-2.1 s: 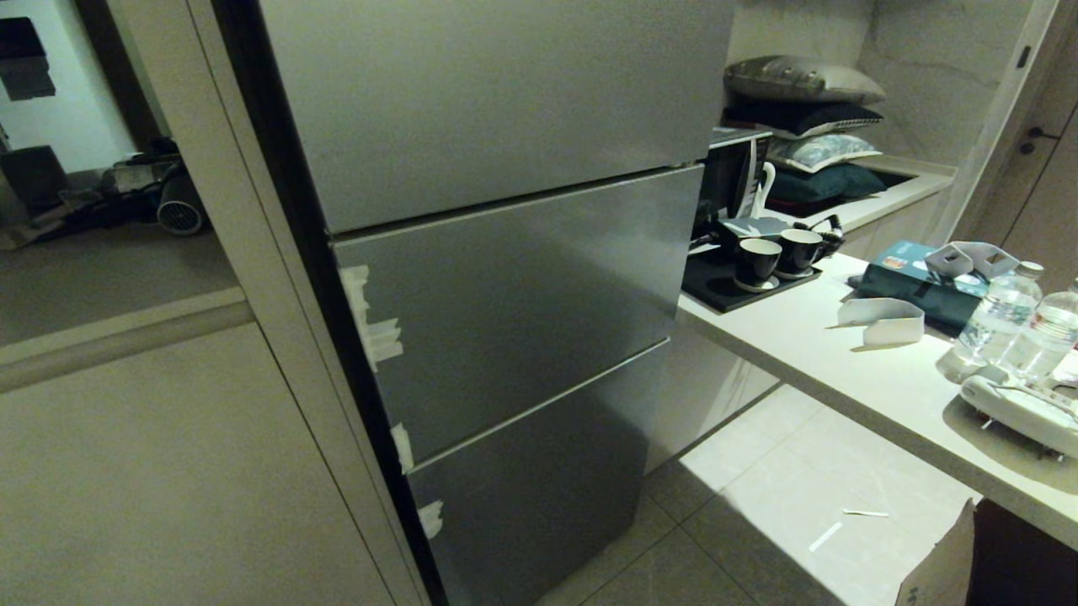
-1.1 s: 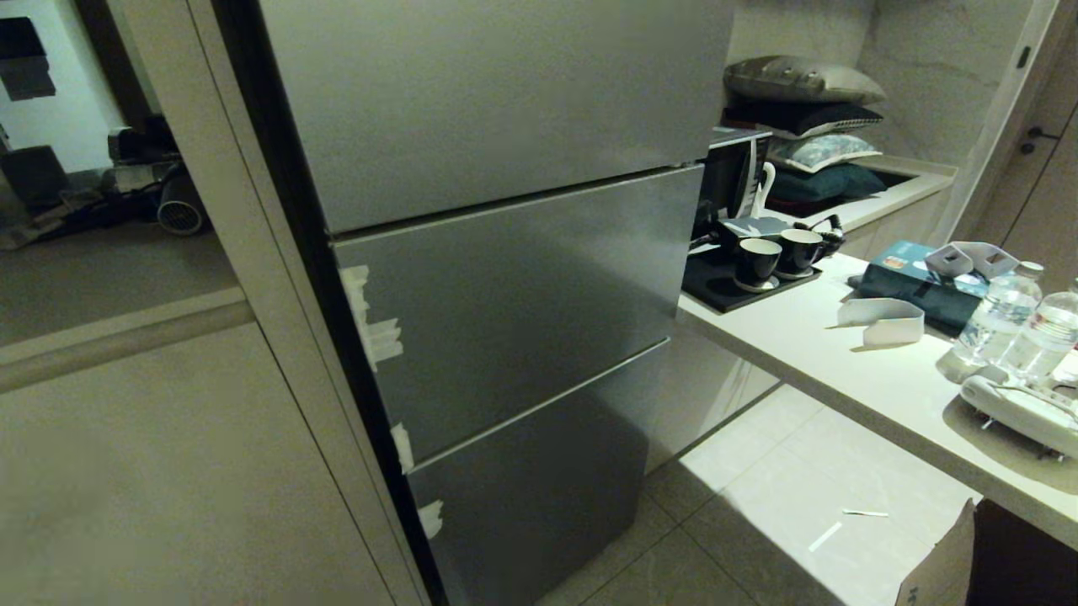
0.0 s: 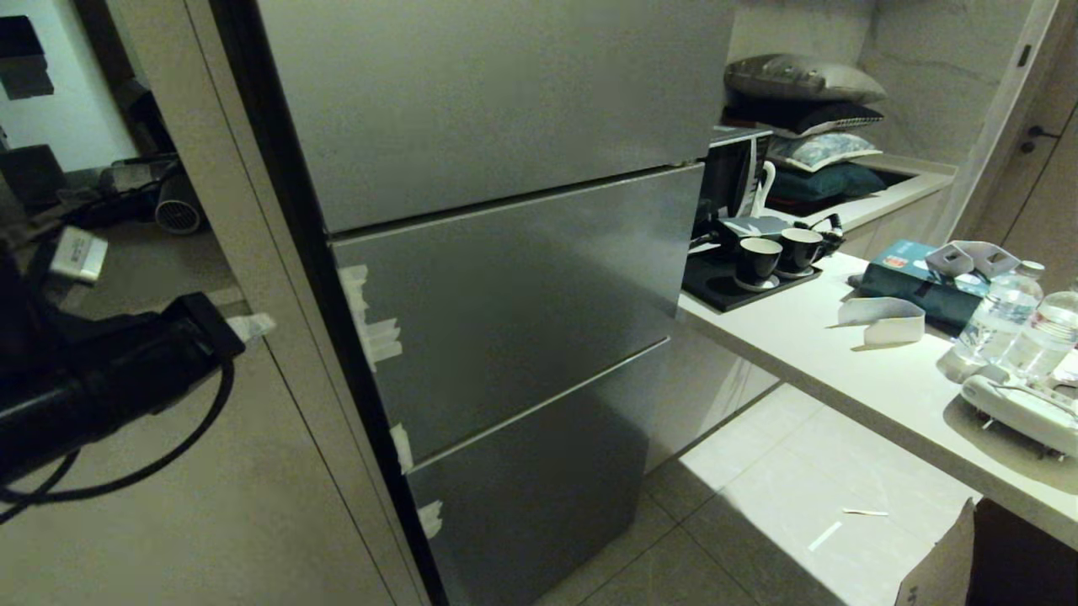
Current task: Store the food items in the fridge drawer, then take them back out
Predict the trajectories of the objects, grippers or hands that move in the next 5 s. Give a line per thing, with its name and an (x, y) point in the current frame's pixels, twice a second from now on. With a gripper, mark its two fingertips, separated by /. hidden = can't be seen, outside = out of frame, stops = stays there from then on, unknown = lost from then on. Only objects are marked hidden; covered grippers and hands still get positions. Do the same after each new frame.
silver fridge door: (536, 303) (536, 303) (536, 303) (536, 303) (536, 303) (536, 303) (539, 307) (541, 311) (547, 319) (561, 334) (568, 340)
robot's left gripper: (256, 302)/(258, 300) (296, 283)/(298, 281) (319, 270)/(321, 269) (337, 271)/(339, 270) (345, 276)/(347, 274) (356, 282)/(357, 280) (360, 295)/(362, 294) (363, 294)/(365, 293) (383, 309)/(385, 308) (429, 335)/(431, 334) (446, 339)/(448, 339)

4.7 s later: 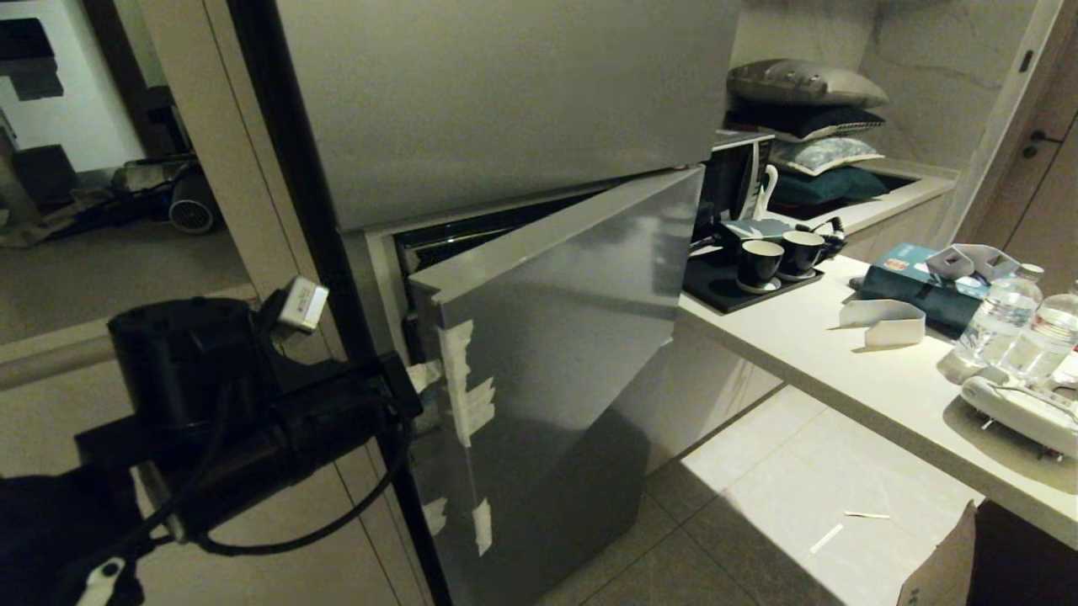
silver fridge door: (566, 338) (569, 342) (640, 367) (716, 394) (798, 376) (866, 355) (874, 338) stops
robot's left gripper: (439, 339)/(441, 338) (442, 342)/(444, 341) (420, 363)/(422, 362) (407, 361)/(409, 360) (311, 303)/(314, 302) (49, 365)/(52, 365) outside outside outside outside outside

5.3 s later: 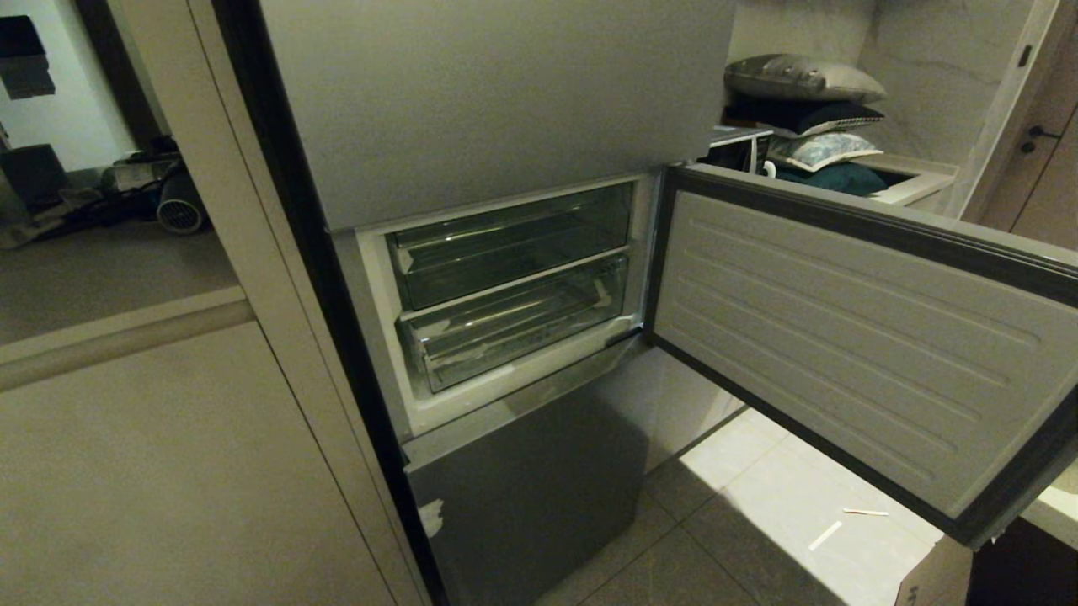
silver fridge door: (874, 333) (907, 341) (947, 355) (992, 373) (1036, 391) (1053, 377) (1059, 350) stops
clear plastic fridge drawer: (515, 323) (556, 321) (632, 324) (727, 331) (822, 338) (857, 318) (871, 287) stops
robot's right gripper: outside outside outside outside outside outside outside outside outside (958, 414)/(960, 414) (833, 349)/(871, 351)

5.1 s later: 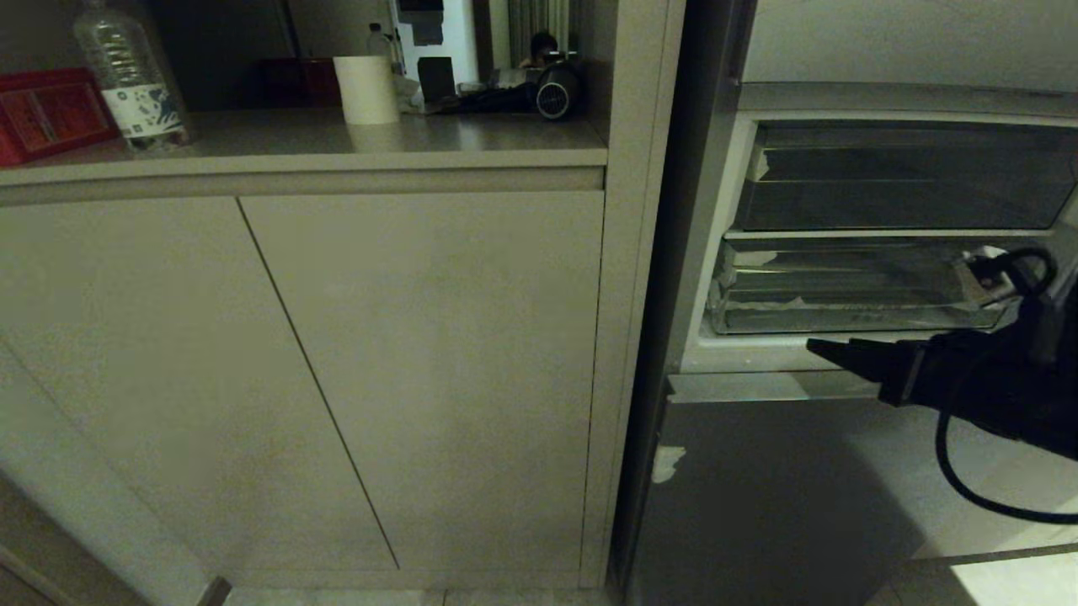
robot's right gripper: (809, 335)/(851, 334) (751, 317)/(803, 309) (722, 309)/(778, 298) (724, 296)/(788, 290) (722, 278)/(790, 277) (718, 275)/(786, 274) (713, 275)/(780, 274) (713, 271)/(779, 271) (713, 268)/(780, 268) (724, 268)/(761, 268) (726, 267)/(728, 267)

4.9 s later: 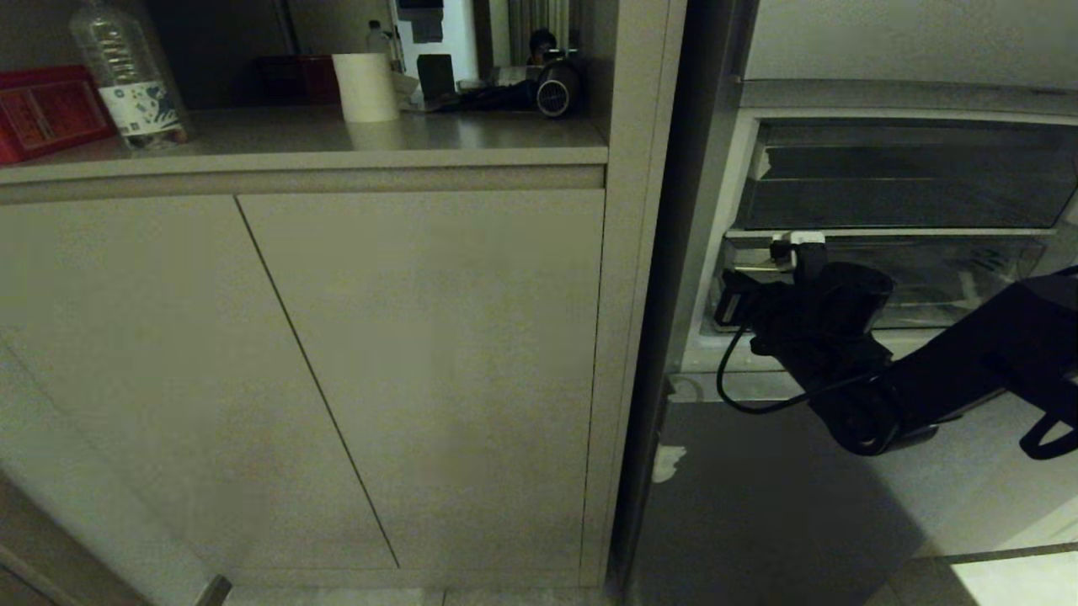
clear plastic fridge drawer: (871, 284) (881, 291) (899, 305) (913, 316) (915, 318) (915, 318) (915, 318) (915, 318) (925, 331) (937, 351) (938, 352)
robot's right gripper: (726, 268)/(729, 268) (734, 272)/(737, 272) (752, 307)/(760, 307) (770, 361)/(825, 356) (851, 342)/(940, 345) (902, 271)/(931, 273) (877, 271)/(879, 271) (847, 270)/(849, 270) (857, 294)/(859, 295) (887, 312)/(889, 312) (924, 326)/(926, 327)

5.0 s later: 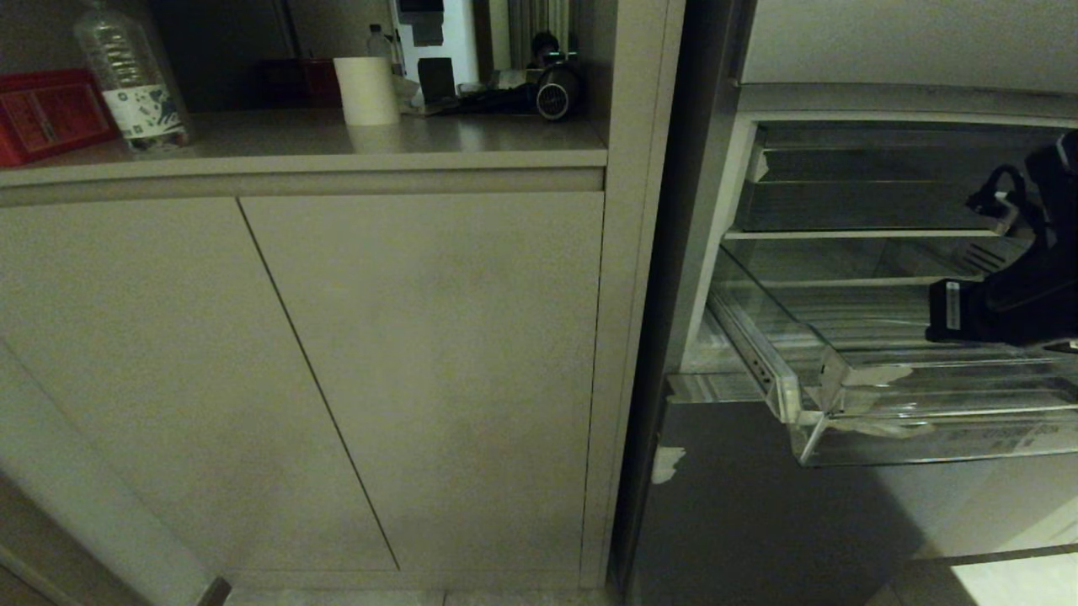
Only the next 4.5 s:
robot's right gripper: (924, 326)/(926, 327) (953, 336)/(955, 336) (965, 350)/(967, 350) (983, 341)/(986, 342) (1002, 303)/(1005, 303) outside outside outside stops

